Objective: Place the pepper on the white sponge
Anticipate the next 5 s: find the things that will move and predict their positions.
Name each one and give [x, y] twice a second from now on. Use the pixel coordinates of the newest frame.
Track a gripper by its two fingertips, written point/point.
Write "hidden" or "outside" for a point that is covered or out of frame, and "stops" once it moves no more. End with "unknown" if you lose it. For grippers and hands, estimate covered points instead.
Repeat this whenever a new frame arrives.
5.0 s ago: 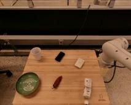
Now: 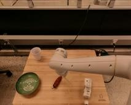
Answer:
robot's right gripper: [69, 82]/[56, 74] [66, 84]/[53, 77] [65, 87]/[52, 82] [65, 89]/[52, 83] stops

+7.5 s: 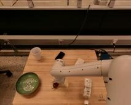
dark red pepper: [58, 82] [58, 82] [58, 82] [58, 82] [58, 82] [59, 82] [58, 81] [58, 79] [60, 73] [64, 67] [70, 62]
robot's right gripper: [66, 88]/[53, 84] [67, 88]/[53, 84] [67, 88]/[53, 85] [67, 88]/[54, 85] [67, 88]/[54, 85] [62, 87]/[55, 85] [58, 85]/[57, 85] [58, 83]/[57, 82] [58, 77]/[57, 77] [62, 72]/[62, 72] [70, 66]/[70, 65]

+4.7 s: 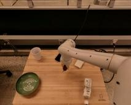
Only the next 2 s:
dark red pepper: [65, 65] [73, 60] [77, 59] [79, 58] [79, 58]
robot's right gripper: [66, 69]/[65, 69] [73, 64]/[72, 64] [76, 63]/[76, 63] [78, 63]/[77, 63] [79, 64]/[77, 62]

